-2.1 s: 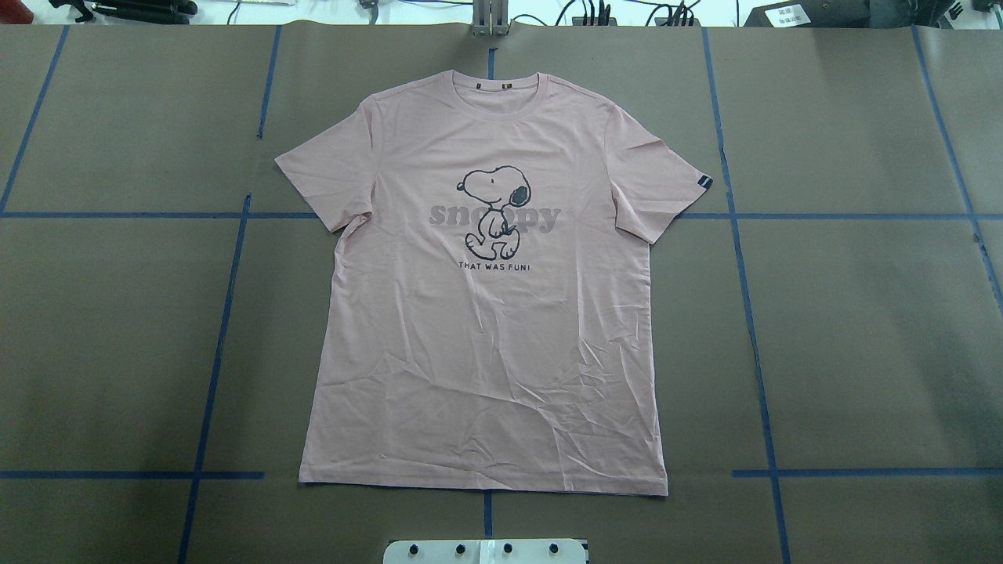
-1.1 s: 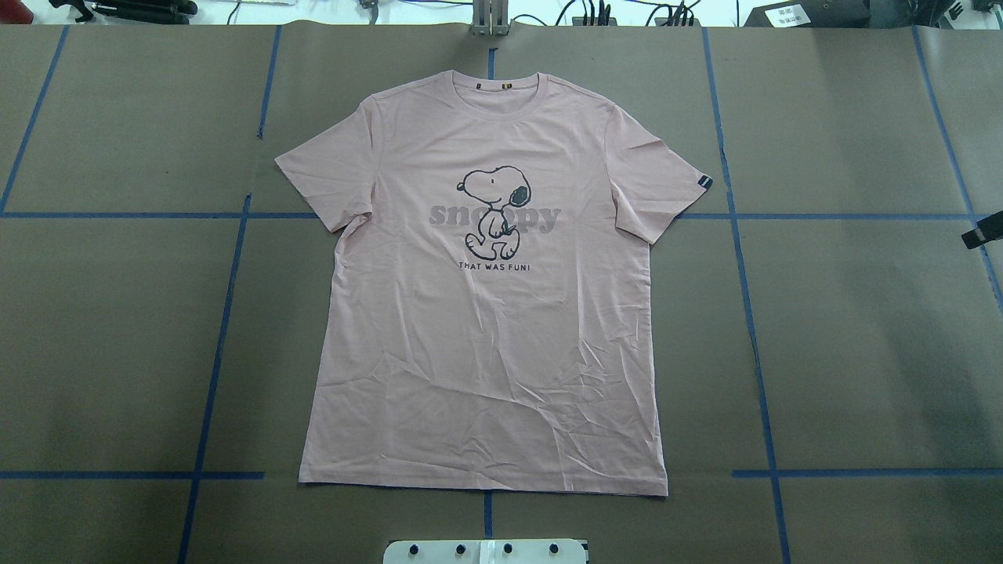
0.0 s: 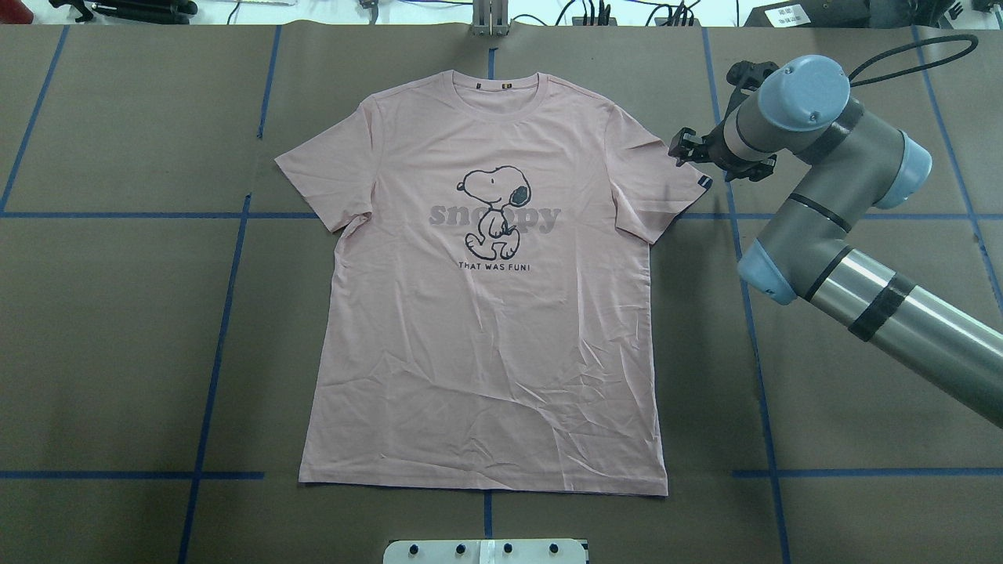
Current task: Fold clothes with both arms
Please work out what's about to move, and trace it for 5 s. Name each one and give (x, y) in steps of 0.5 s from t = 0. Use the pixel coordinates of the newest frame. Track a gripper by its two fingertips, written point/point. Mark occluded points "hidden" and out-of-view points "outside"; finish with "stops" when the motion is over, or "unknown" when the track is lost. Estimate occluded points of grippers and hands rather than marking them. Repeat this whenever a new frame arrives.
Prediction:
robot's left gripper: outside outside outside outside outside outside outside (122, 158)/(170, 159) (233, 148)/(275, 148) (270, 162)/(299, 163) (269, 160)/(297, 161)
robot's right gripper: (680, 163)/(725, 176) (680, 170)/(719, 182) (691, 176)/(707, 181) (677, 165)/(678, 166) (612, 156)/(613, 157) (583, 153)/(598, 159) (561, 126)/(608, 144) (610, 128)/(662, 152) (636, 148)/(688, 172) (644, 153)/(696, 177) (650, 158)/(702, 181)

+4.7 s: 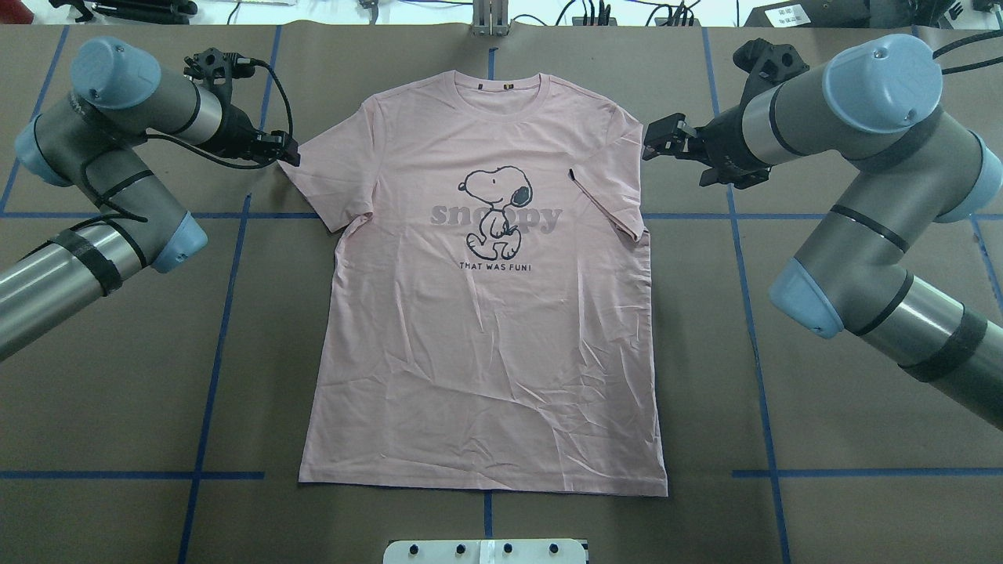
robot's left gripper: (271, 162)/(300, 163) (270, 160)/(296, 161) (286, 163)/(293, 163) (310, 144)/(310, 144) (363, 143)/(363, 142) (403, 126)/(403, 126) (420, 150)/(440, 141) (391, 194)/(428, 174) (340, 273)/(379, 254) (299, 310)/(340, 291) (299, 327)/(343, 308)
robot's right gripper: (646, 155)/(698, 178) (651, 159)/(703, 182) (651, 160)/(703, 183) (647, 160)/(699, 183) (648, 162)/(700, 183) (650, 165)/(703, 185) (651, 165)/(703, 186) (635, 176)/(687, 199) (606, 264)/(657, 291) (586, 386)/(635, 418) (596, 433)/(645, 466)

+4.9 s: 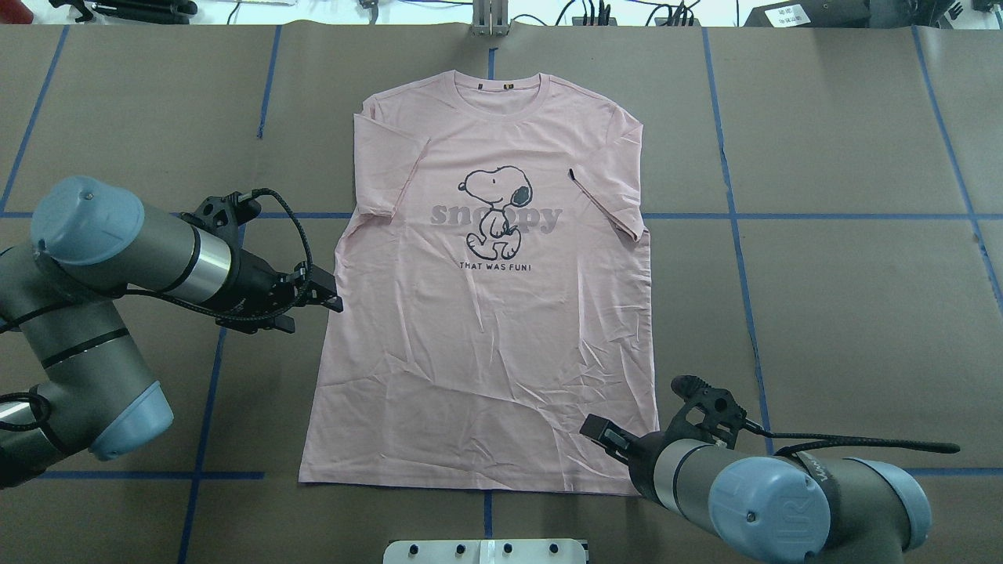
robot's left gripper: (298, 324)/(342, 305) (302, 328)/(346, 310) (303, 329)/(347, 310) (303, 329)/(348, 310) (304, 328)/(348, 310) (305, 324)/(353, 304) (319, 358)/(369, 334) (288, 438)/(342, 413) (273, 475)/(327, 450) (280, 478)/(332, 455) (295, 474)/(330, 458)
robot's right gripper: (590, 429)/(638, 461) (611, 438)/(660, 472) (627, 457)/(676, 491) (638, 469)/(680, 498) (651, 480)/(661, 486) (647, 480)/(648, 481) stops

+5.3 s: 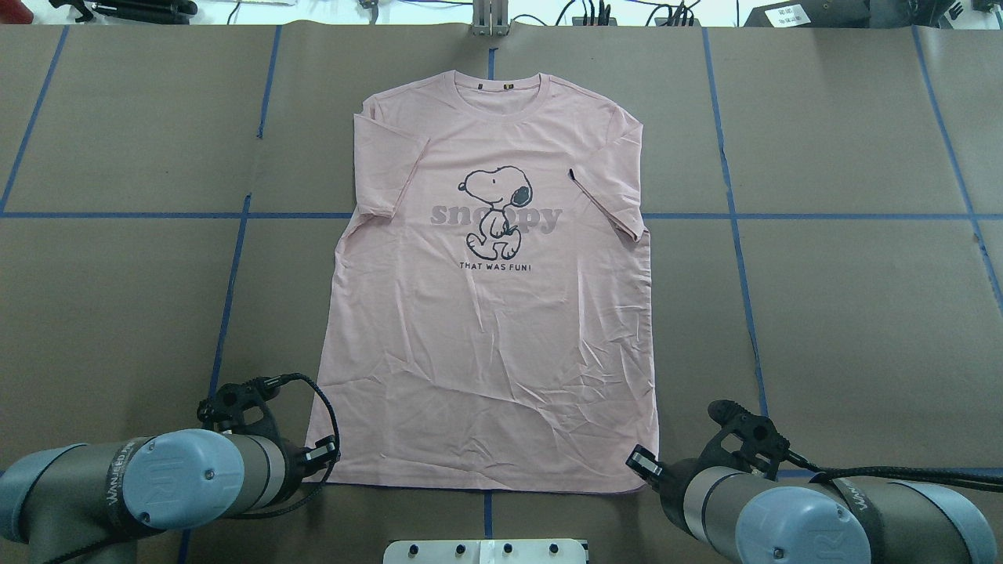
pink Snoopy T-shirt: (491, 290) (491, 290) (499, 299) (508, 307) (511, 299) (509, 256) (508, 226) (511, 208) (512, 194) stops
robot's left gripper: (296, 474)/(329, 459) (308, 470)/(320, 464) (331, 467)/(333, 467) (338, 477)/(339, 476) (365, 460)/(366, 459) (387, 350)/(388, 349) (382, 242)/(383, 241) (381, 173)/(382, 172) (365, 116)/(366, 115) (350, 116)/(351, 116) (356, 127)/(357, 126)
robot's right gripper: (648, 473)/(649, 473) (648, 475)/(649, 476) (656, 476)/(657, 477) (698, 491)/(699, 492) (694, 445)/(695, 446) (659, 326)/(660, 327) (661, 209)/(662, 209) (659, 140)/(660, 141) (664, 96)/(665, 96) (668, 99)/(669, 99) (666, 123)/(667, 124)

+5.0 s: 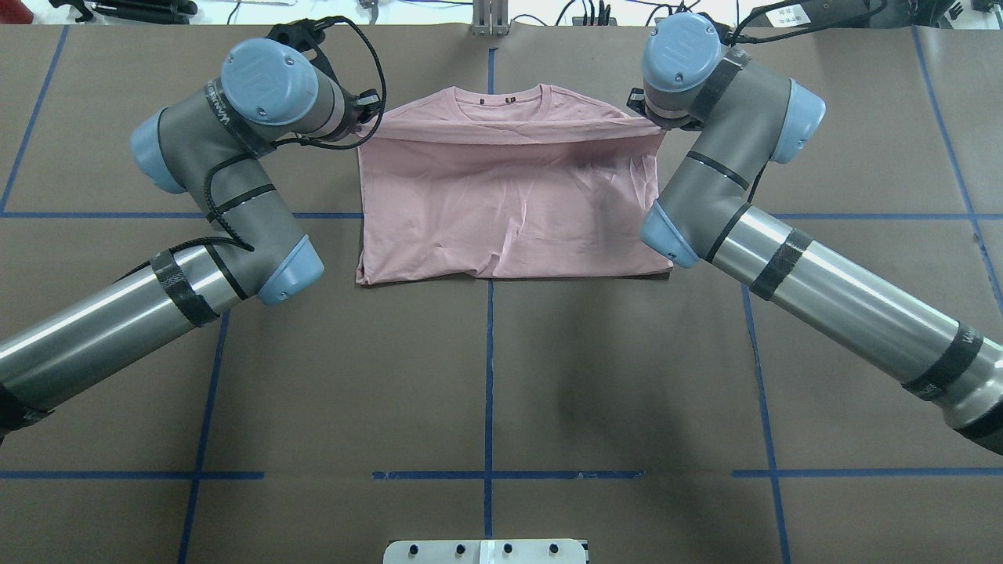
pink Snoopy T-shirt: (512, 190) (511, 190) (511, 190) (511, 190) (511, 190) (511, 190) (511, 190) (511, 190) (535, 223) (563, 262) (589, 308)
robot's left gripper: (356, 127)/(357, 126) (368, 124)/(370, 123) (355, 133)/(364, 129) (355, 133)/(371, 124) (359, 140)/(375, 129) (360, 141)/(376, 130) (360, 141)/(376, 130) (359, 142)/(375, 131) (358, 140)/(374, 129) (366, 157)/(382, 146) (371, 188)/(388, 176)
robot's right gripper: (666, 123)/(667, 124) (658, 123)/(659, 124) (639, 110)/(653, 114) (624, 100)/(653, 110) (638, 164)/(671, 178) (650, 223)/(683, 244) (643, 246)/(675, 268) (645, 257)/(675, 277) (659, 261)/(660, 263) (678, 298)/(679, 299) (704, 477)/(705, 478)

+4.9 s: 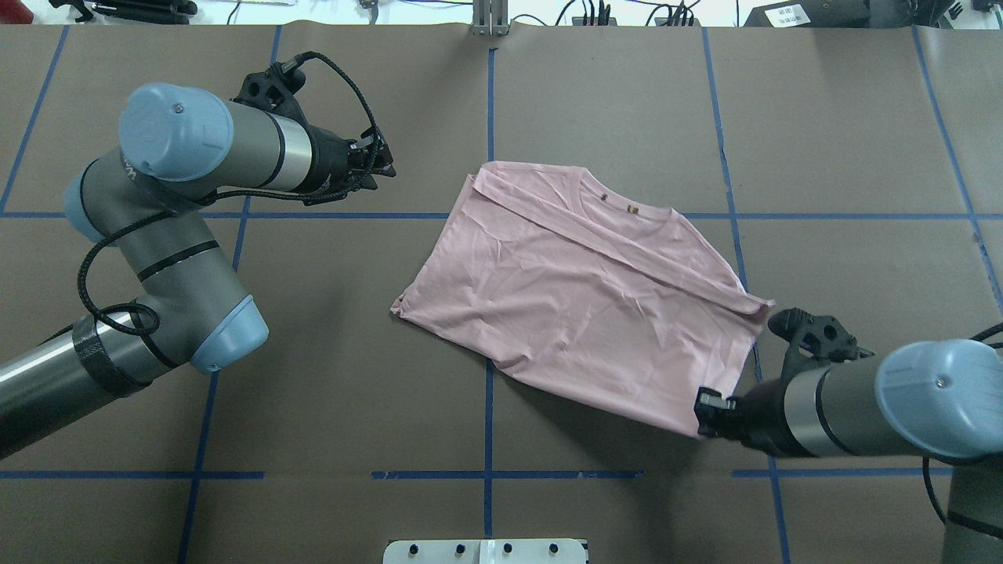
pink Snoopy T-shirt: (583, 290) (603, 352) (611, 379) (611, 379) (611, 379) (611, 379) (611, 379) (611, 379) (612, 378) (568, 349) (516, 302)
robot's left gripper: (374, 182)/(391, 170) (368, 200)/(386, 187) (389, 247)/(408, 232) (396, 302)/(424, 285) (407, 334)/(438, 316) (412, 348)/(444, 331) (409, 347)/(440, 331) (411, 347)/(439, 332) (423, 335)/(429, 332) (397, 251)/(398, 250) (389, 131)/(391, 131)
robot's right gripper: (701, 423)/(703, 423) (700, 534)/(721, 541) (665, 482)/(727, 503) (659, 403)/(719, 430) (653, 374)/(711, 404) (653, 368)/(711, 398) stops

